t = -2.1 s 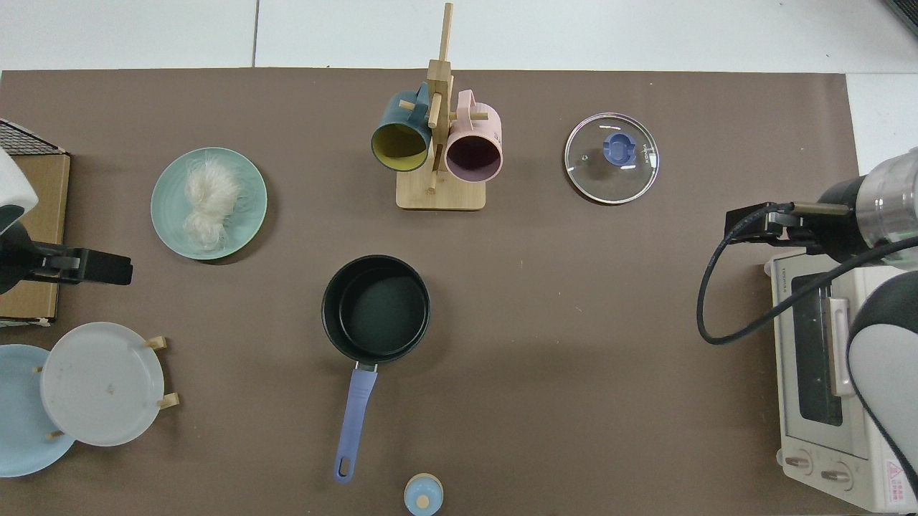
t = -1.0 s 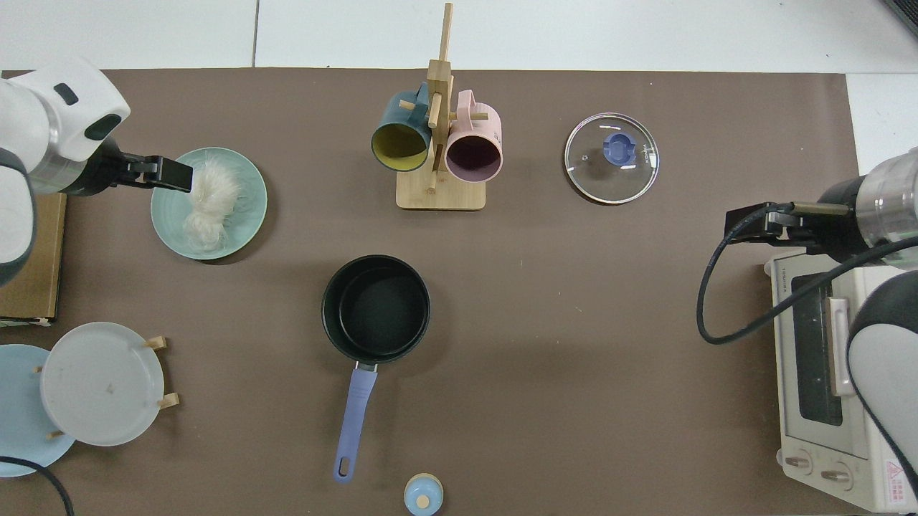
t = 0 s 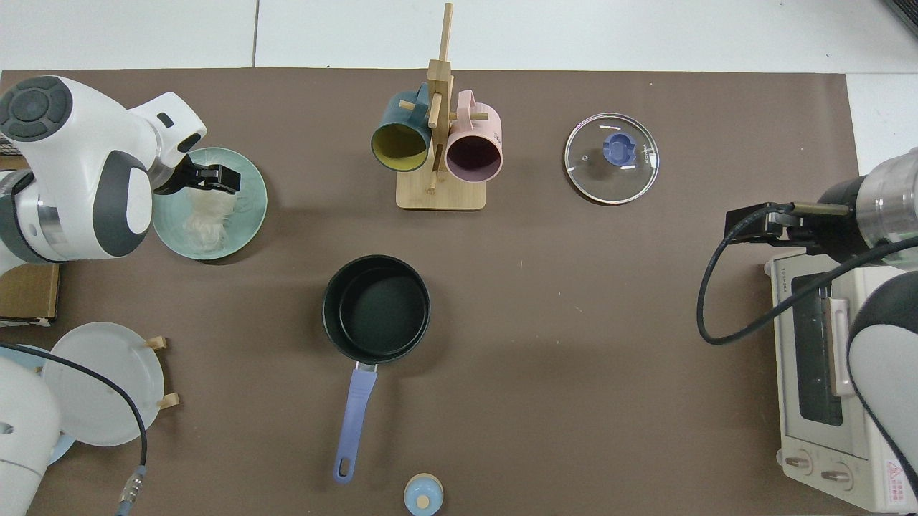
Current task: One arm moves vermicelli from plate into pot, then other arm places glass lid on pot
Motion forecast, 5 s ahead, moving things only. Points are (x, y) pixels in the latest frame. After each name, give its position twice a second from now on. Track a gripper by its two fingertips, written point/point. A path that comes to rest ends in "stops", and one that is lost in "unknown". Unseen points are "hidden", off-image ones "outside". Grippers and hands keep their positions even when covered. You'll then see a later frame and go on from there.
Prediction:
white vermicelli bundle: (209, 202) (209, 202) (208, 202) (202, 201) (184, 200) (167, 218) (194, 260) (265, 296) (355, 308) (372, 307) (379, 310)
robot's left gripper: (232, 189)/(178, 187) (242, 202)/(191, 200) (246, 202)/(199, 199) (232, 198)/(206, 196) (221, 193)/(196, 190) (203, 214)/(174, 211) (237, 263)/(208, 260) (299, 281)/(270, 281) (372, 288)/(344, 291) (390, 286)/(366, 289) (402, 301)/(379, 303)

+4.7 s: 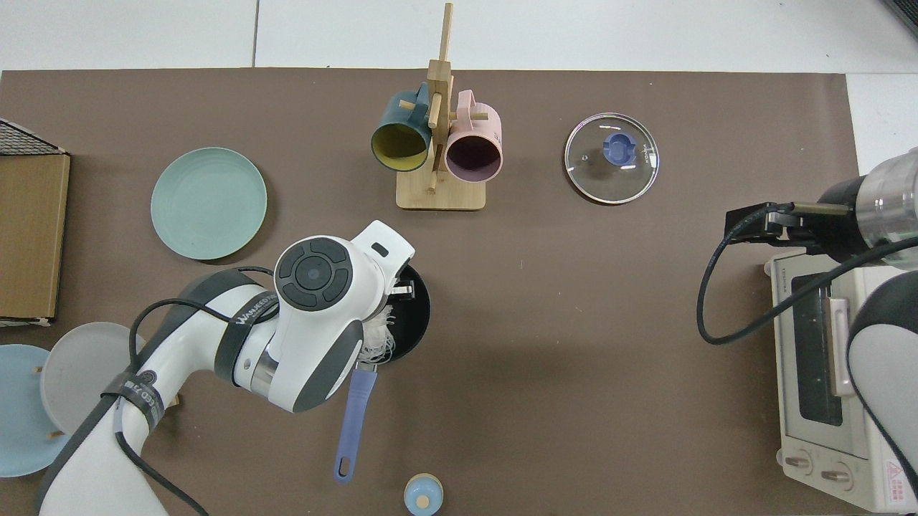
glass lid with blue knob: (611, 158) (611, 158) (611, 158) (611, 158) (611, 158) (611, 158) (611, 158) (611, 158) (610, 158) (615, 150) (589, 191)
robot's left gripper: (390, 296)/(366, 299) (399, 299)/(376, 300) (405, 297)/(363, 301) (400, 291)/(343, 297) (269, 244)/(200, 247) (137, 250)/(61, 245) (150, 253)/(72, 249) (162, 255)/(85, 250) (151, 254)/(74, 252) (141, 254)/(63, 253) (156, 253)/(79, 256)
robot's right gripper: (809, 247)/(733, 237) (809, 247)/(733, 237) (821, 247)/(744, 235) (825, 237)/(748, 225) (716, 142)/(657, 135) (659, 132)/(608, 128) (652, 140)/(602, 140) (640, 149)/(598, 150) (632, 150)/(602, 151) (640, 133)/(608, 133) (627, 178)/(588, 176)

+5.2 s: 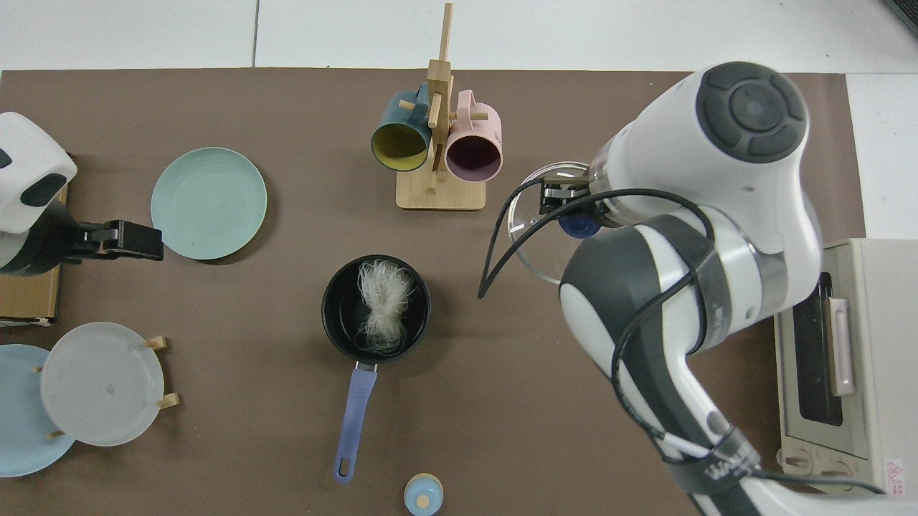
glass lid with blue knob: (568, 224) (444, 276) (387, 292) (376, 301) (374, 302) stops
robot's right gripper: (596, 219)/(555, 215) (468, 272)/(426, 266) (407, 279)/(369, 273) (385, 290)/(348, 286) (389, 288)/(353, 284) (389, 288)/(353, 285) (389, 292)/(353, 288) (394, 296)/(358, 293) (396, 299)/(360, 296) stops

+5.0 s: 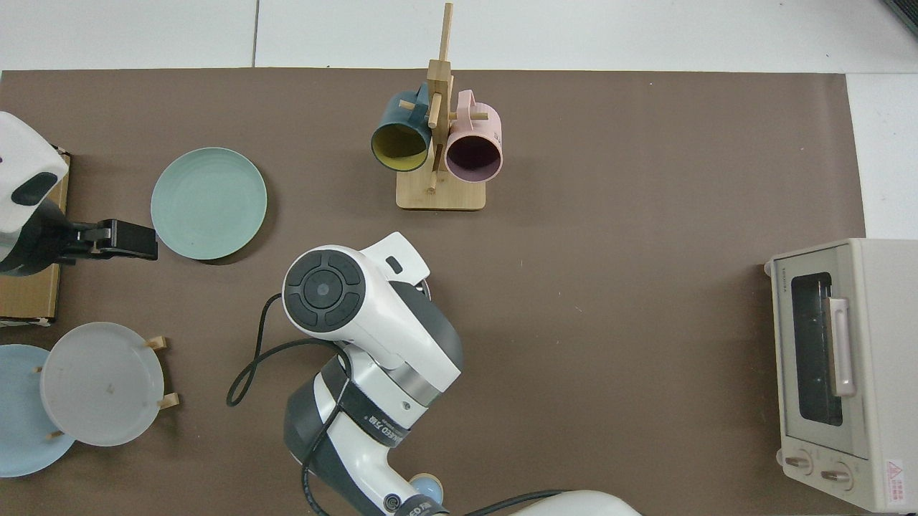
robot's right gripper: (397, 305)/(355, 300) (423, 284)/(364, 273) (459, 244)/(397, 229) (407, 252)/(386, 249) (380, 262)/(379, 262) (372, 267)/(372, 267) (387, 257)/(386, 257) (526, 270)/(473, 259) (665, 258)/(588, 242) (742, 243)/(663, 227) (748, 246)/(669, 236)

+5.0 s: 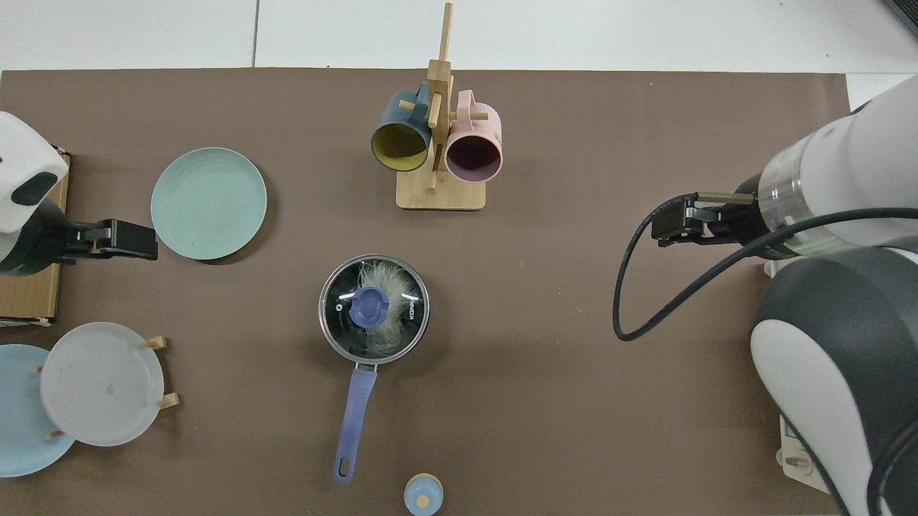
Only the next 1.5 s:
robot's right gripper: (746, 248)/(668, 239) (729, 259)/(649, 254) (725, 265)/(646, 259) (751, 279)/(674, 266)

